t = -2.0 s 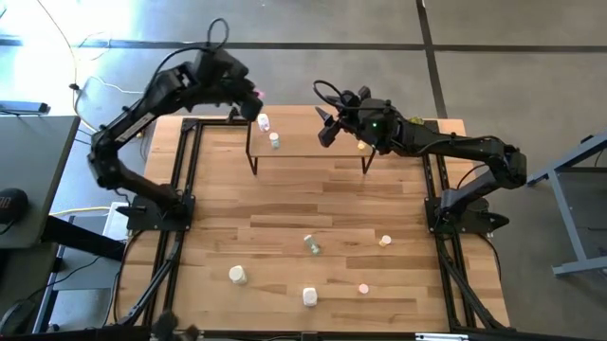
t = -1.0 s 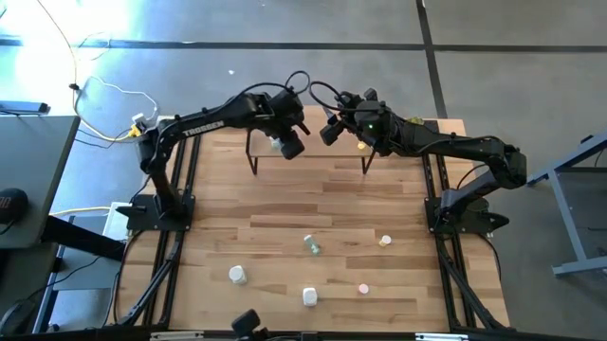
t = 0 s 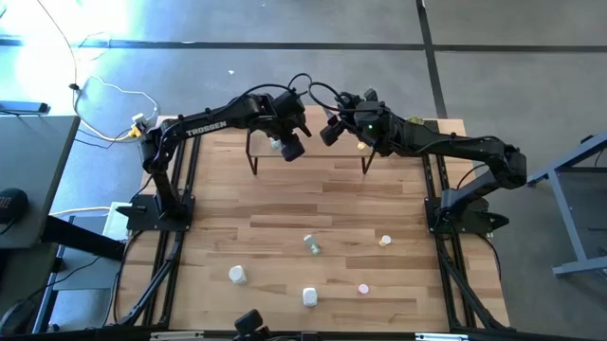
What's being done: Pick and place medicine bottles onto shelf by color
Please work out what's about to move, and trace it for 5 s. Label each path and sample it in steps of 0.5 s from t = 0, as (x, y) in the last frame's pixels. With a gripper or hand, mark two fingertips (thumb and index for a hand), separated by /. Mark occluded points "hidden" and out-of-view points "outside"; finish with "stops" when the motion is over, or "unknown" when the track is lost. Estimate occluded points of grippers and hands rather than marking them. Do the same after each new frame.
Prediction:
large square white bottle: (309, 296) (309, 296) (309, 296) (309, 296) (309, 296) (309, 296) (309, 296) (309, 296) (309, 296) (308, 290) (303, 241)
robot's left gripper: (291, 133)/(295, 141) (292, 126)/(297, 135) (291, 142)/(295, 153) (281, 180)/(283, 191) (267, 210)/(269, 221) (259, 221)/(261, 233) (258, 223)/(260, 235) (258, 223)/(260, 235) (258, 223)/(260, 235) (258, 221)/(260, 233) (261, 201)/(264, 212)
robot's right gripper: (325, 107)/(335, 99) (333, 115)/(342, 106) (343, 143)/(350, 134) (347, 193)/(351, 185) (331, 234)/(335, 221) (317, 280)/(317, 262) (310, 302)/(308, 283) (308, 305)/(305, 286) (308, 305)/(305, 289) (306, 299)/(305, 288) (298, 247)/(300, 235)

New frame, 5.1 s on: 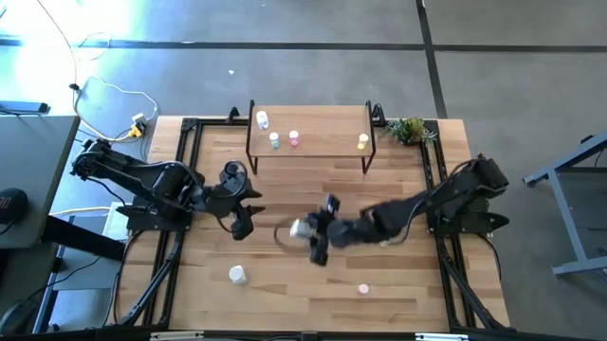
large square white bottle: (302, 229) (325, 137) (346, 108) (350, 112) (352, 114) stops
robot's left gripper: (262, 197)/(265, 208) (267, 175)/(272, 185) (265, 151)/(272, 160) (261, 141)/(269, 149) (262, 142)/(269, 151) (263, 146)/(272, 158) (262, 165)/(269, 179) (249, 192)/(255, 206) (230, 224)/(238, 236) (221, 242)/(230, 253) (226, 261)/(236, 271)
robot's right gripper: (298, 231)/(301, 220) (321, 137)/(329, 129) (343, 105)/(353, 102) (349, 108)/(359, 106) (349, 109)/(358, 107) (348, 109)/(362, 106) (351, 105)/(364, 102) (344, 113)/(357, 108) (339, 120)/(352, 115) (342, 121)/(354, 115) (344, 126)/(356, 119)

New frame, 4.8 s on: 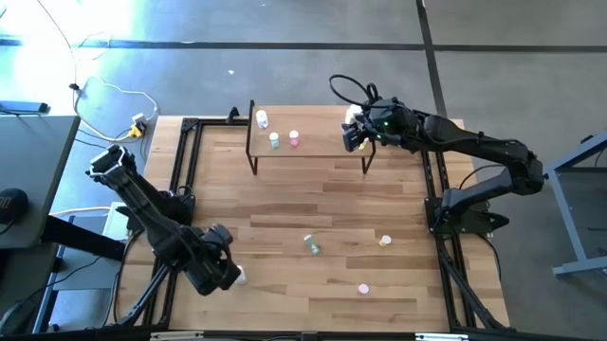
large white bottle with blue label: (238, 276) hidden hidden hidden hidden hidden (260, 225) (263, 166) (259, 106) (263, 84) (275, 96)
robot's left gripper: (221, 254)/(231, 265) (226, 266)/(238, 274) (228, 267)/(242, 273) (231, 270)/(244, 276) (232, 273)/(241, 278) (240, 263)/(248, 270) (254, 225)/(260, 233) (256, 164)/(261, 173) (247, 100)/(253, 110) (257, 77)/(261, 88) (269, 92)/(270, 102)

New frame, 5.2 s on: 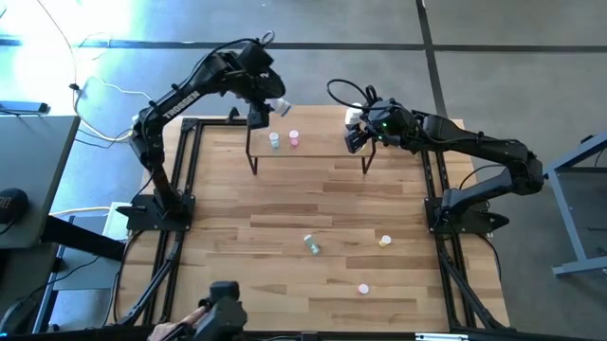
large white bottle with blue label: (279, 105) (282, 119) (282, 120) (282, 121) (283, 122) (283, 121) (283, 121) stops
hand on the left: (193, 331)/(206, 308) (206, 332)/(218, 310) (209, 331)/(221, 310) (213, 331)/(224, 310) (216, 330)/(226, 310) (219, 327)/(226, 308) (223, 323)/(227, 306) (223, 325)/(225, 307) (222, 330)/(221, 311) (220, 335)/(218, 315) outside
robot's left gripper: (273, 100)/(273, 110) (276, 113)/(275, 123) (275, 114)/(274, 124) (276, 114)/(275, 124) (278, 116)/(275, 126) (279, 116)/(276, 127) (281, 114)/(279, 127) (281, 108)/(279, 121) (281, 104)/(279, 117) (279, 94)/(280, 109) (291, 120)/(291, 133)
robot's right gripper: (347, 125)/(360, 117) (347, 125)/(360, 118) (347, 126)/(360, 118) (348, 127)/(360, 119) (348, 127)/(360, 119) (348, 127)/(360, 119) (348, 127)/(360, 119) (348, 127)/(360, 119) (348, 127)/(360, 119) (345, 143)/(356, 137) (352, 175)/(363, 168)

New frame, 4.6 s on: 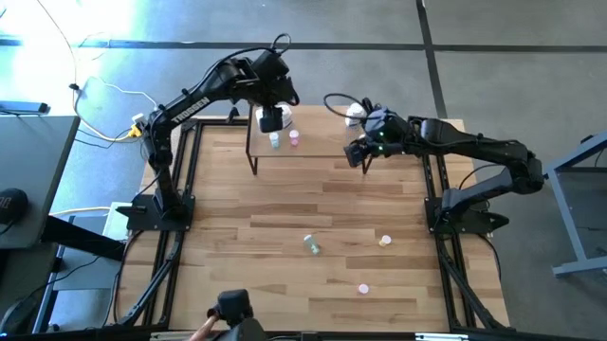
robot's left gripper: (280, 97)/(281, 111) (292, 128)/(292, 141) (296, 161)/(295, 175) (293, 198)/(291, 212) (286, 218)/(284, 233) stops
robot's right gripper: (345, 149)/(356, 143) (353, 179)/(365, 172) (369, 198)/(383, 192) (384, 215)/(399, 210) (387, 231)/(403, 227) (384, 233)/(400, 231) (382, 234)/(398, 234) (379, 235)/(394, 236) (379, 238)/(394, 240) (382, 240)/(390, 240) (378, 244)/(384, 244)

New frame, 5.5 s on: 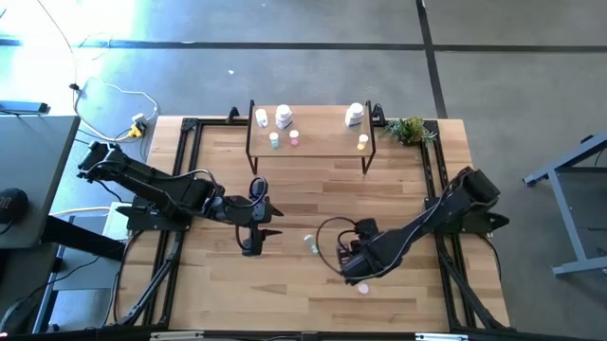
yellow bottle with white cap: hidden hidden hidden hidden (331, 127) (322, 140) (320, 142) (318, 143) hidden hidden hidden
robot's left gripper: (283, 217)/(282, 232) (285, 203)/(285, 219) (284, 183)/(287, 198) (284, 176)/(287, 190) (283, 168)/(287, 181) stops
robot's right gripper: (358, 245)/(364, 244) (342, 218)/(347, 215) (332, 165)/(337, 161) (334, 131)/(338, 126) (338, 129)/(340, 124) (337, 131)/(339, 126) (329, 135)/(329, 128) (320, 146)/(315, 137) (318, 152)/(313, 144) (322, 152)/(317, 145) (322, 147)/(318, 139)

